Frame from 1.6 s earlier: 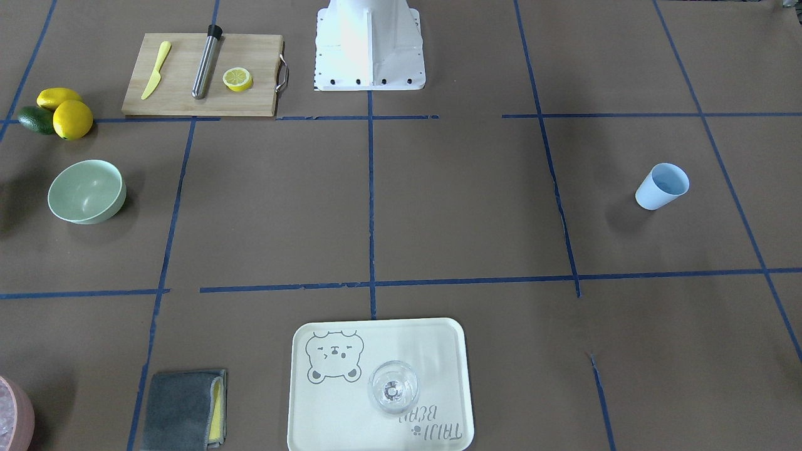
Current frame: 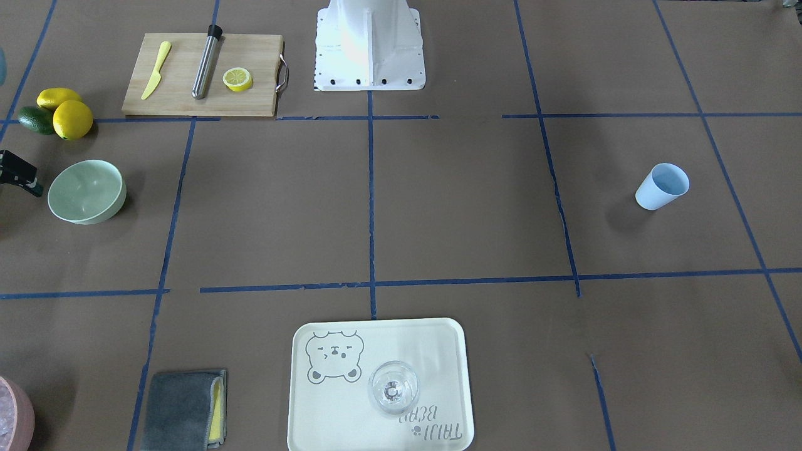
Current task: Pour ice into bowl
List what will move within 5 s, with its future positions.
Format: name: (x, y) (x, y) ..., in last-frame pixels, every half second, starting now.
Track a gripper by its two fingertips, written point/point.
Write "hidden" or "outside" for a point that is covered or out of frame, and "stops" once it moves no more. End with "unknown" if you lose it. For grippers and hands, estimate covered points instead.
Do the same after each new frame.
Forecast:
light green bowl: (86, 192) (86, 192) (86, 192) (115, 184) (221, 173) (326, 170) (379, 174) (422, 177) stops
robot's left gripper: outside outside outside outside outside/(798, 137) outside/(797, 141) outside/(796, 146) outside/(796, 147) outside/(779, 151) (767, 172)/(720, 160) (709, 164)/(666, 161)
robot's right gripper: (42, 193)/outside (69, 197)/(29, 200) (82, 195)/(50, 198) (87, 189)/(85, 190) (192, 182)/(191, 182) (342, 162)/(341, 162) (396, 173)/(394, 173) (398, 174)/(396, 174) (420, 170)/(397, 167) (402, 160)/(362, 157) (372, 166)/(333, 162)

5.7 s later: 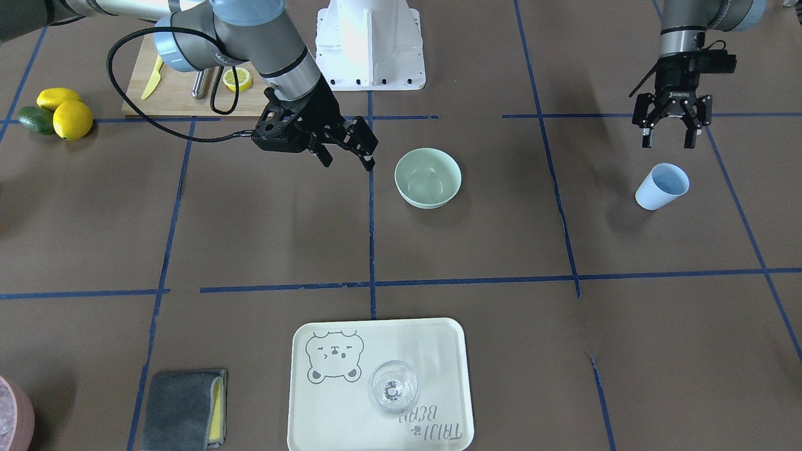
light blue cup: (662, 185) (662, 185) (662, 185) (662, 185) (662, 185) (662, 185) (662, 185) (663, 187) (660, 188) (599, 173) (539, 158)
robot's left gripper: (689, 149)/(649, 149) (692, 156)/(653, 157) (679, 165)/(640, 166) (666, 175)/(628, 176) (676, 180)/(637, 182) (677, 190)/(639, 194) (682, 194)/(644, 199) (680, 198)/(644, 203) (677, 204)/(647, 208) (640, 205)/(607, 206) (563, 181)/(527, 181)
robot's right gripper: (370, 167)/(331, 163) (353, 173)/(313, 170) (344, 171)/(304, 168) (342, 169)/(302, 167) (340, 172)/(301, 169) (340, 173)/(301, 169) (340, 172)/(301, 169) (340, 173)/(300, 169) (340, 172)/(301, 169) (340, 172)/(300, 169) (330, 174)/(291, 170)

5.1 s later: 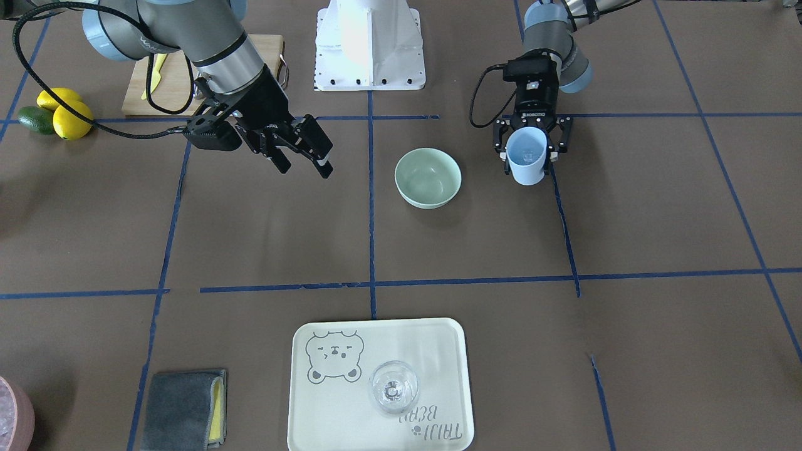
light blue cup: (526, 155) (501, 156) (475, 156) (460, 158) (457, 161) (458, 161) (462, 160) (475, 160) (500, 160) (548, 160) (596, 161)
ice cubes: (526, 152) hidden hidden hidden (424, 183) stops
robot's left gripper: (545, 175)/(510, 175) (508, 169)/(481, 173) (472, 169)/(459, 176) (464, 173)/(465, 178) (457, 175)/(464, 179) (457, 175)/(467, 179) (461, 174)/(471, 178) (470, 173)/(471, 177) (517, 177)/(495, 177) (553, 175)/(520, 180) (613, 175)/(579, 182)
robot's right gripper: (328, 175)/(289, 170) (313, 182)/(275, 176) (300, 189)/(263, 182) (295, 192)/(258, 184) (289, 195)/(253, 186) (285, 196)/(249, 186) (285, 196)/(249, 186) (287, 197)/(251, 187) (291, 195)/(254, 187) (294, 197)/(254, 192) (301, 195)/(260, 191)

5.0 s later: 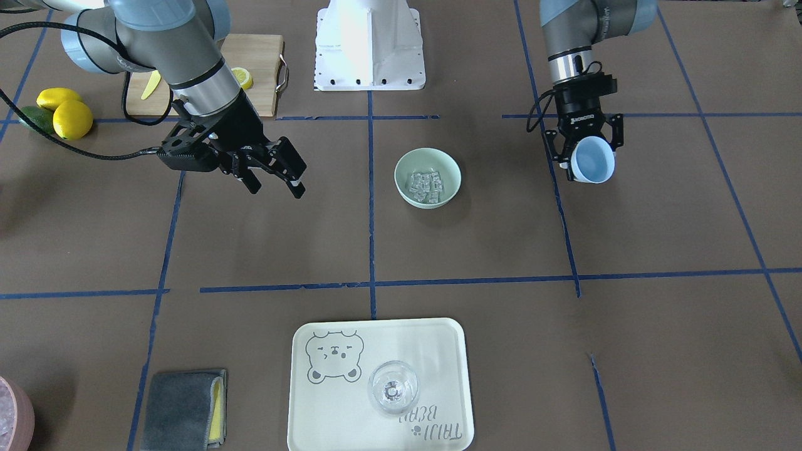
light blue cup: (591, 160) (645, 171) (656, 178) (661, 183) stops
robot's left gripper: (606, 175)/(572, 182) (658, 187)/(628, 192) (694, 193)/(666, 198) (685, 201)/(656, 205) (682, 204)/(654, 209) (684, 204)/(655, 210) (694, 197)/(654, 205) (695, 189)/(655, 195) (678, 179)/(637, 179) (676, 159)/(634, 153) (708, 151)/(665, 141)
robot's right gripper: (300, 195)/(260, 191) (302, 194)/(261, 190) (304, 191)/(263, 187) (306, 190)/(266, 186) (309, 188)/(268, 185) (309, 188)/(269, 184) (310, 187)/(269, 184) (311, 187)/(271, 183) (312, 186)/(273, 181) (327, 174)/(288, 170) (368, 148)/(330, 147)

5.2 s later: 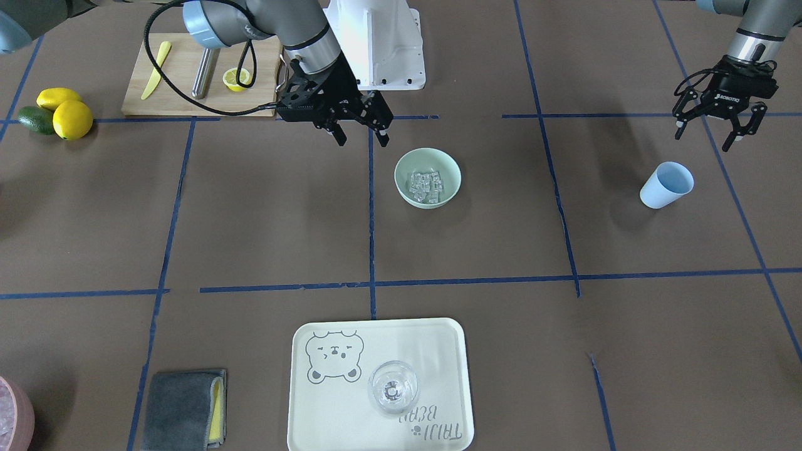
light green bowl: (427, 178) (427, 178) (427, 178) (427, 178) (424, 175) (343, 167) (261, 167) (194, 173) (127, 179) (112, 183) (112, 187)
ice cubes: (425, 187) (425, 187) (425, 187) (425, 187) (424, 183) (348, 173) (269, 173) (204, 178) (139, 184) (124, 188) (122, 192)
robot's left gripper: (723, 150)/(679, 139) (734, 152)/(688, 142) (739, 153)/(692, 143) stops
robot's right gripper: (384, 144)/(345, 143) (408, 162)/(368, 158) (412, 171)/(376, 167) (404, 173)/(391, 171) (401, 172)/(399, 172) (321, 163)/(319, 162) (195, 174)/(193, 174) (112, 181)/(110, 181) (90, 185)/(89, 185) (86, 188)/(84, 189) (84, 190)/(65, 192)

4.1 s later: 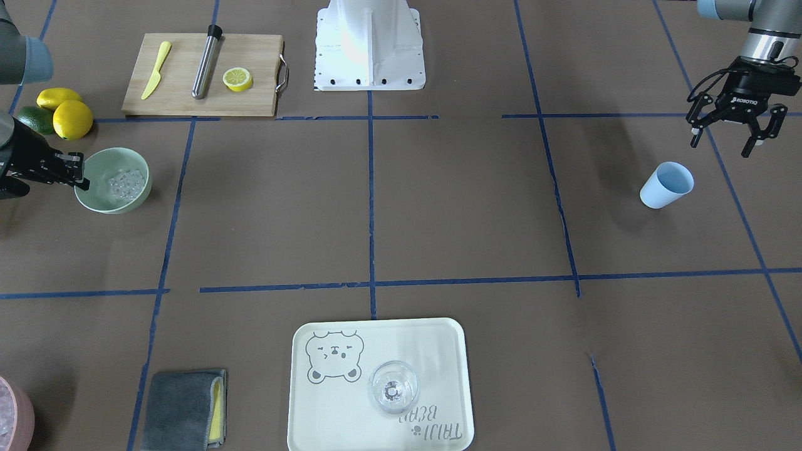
robot's left gripper: (743, 157)/(695, 148) (743, 157)/(695, 148) (743, 157)/(695, 148) (733, 153)/(687, 139) outside/(763, 137) outside outside outside/(798, 117) outside/(786, 116) outside/(789, 121) outside/(791, 123)
robot's right gripper: (88, 186)/(86, 186) (86, 189)/(84, 189) (78, 189)/(51, 192) (13, 184)/outside outside outside outside outside outside outside outside

